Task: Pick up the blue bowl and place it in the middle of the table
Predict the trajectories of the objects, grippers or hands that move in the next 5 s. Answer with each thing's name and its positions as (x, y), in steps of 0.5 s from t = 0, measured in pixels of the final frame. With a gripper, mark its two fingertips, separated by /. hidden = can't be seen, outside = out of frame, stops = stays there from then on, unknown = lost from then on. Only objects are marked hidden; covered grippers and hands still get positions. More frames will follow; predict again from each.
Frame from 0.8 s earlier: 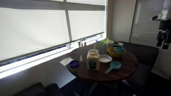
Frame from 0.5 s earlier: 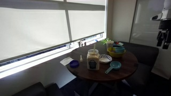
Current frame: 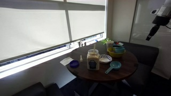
gripper: (148, 38)/(147, 40) (144, 38)/(141, 39) (141, 37)/(136, 37) (136, 39)/(130, 37) (133, 42)/(126, 38) (132, 42)/(125, 39) (129, 44)/(123, 42) (126, 44)/(122, 43) (123, 45)/(122, 45) stops

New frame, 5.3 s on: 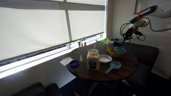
blue bowl: (117, 42) (116, 35) (114, 31) (110, 31) (103, 34) (98, 38) (95, 43) (93, 47) (93, 50) (94, 50) (94, 51)
gripper: (124, 42)/(123, 42) (124, 34)/(124, 34) (119, 29)/(118, 29) (119, 30)/(118, 30) (110, 32)/(110, 32) (103, 37)/(103, 37) (102, 39)/(102, 39) (98, 47)/(97, 47) (98, 47)/(98, 47) (98, 48)/(98, 48) (99, 48)/(98, 48)

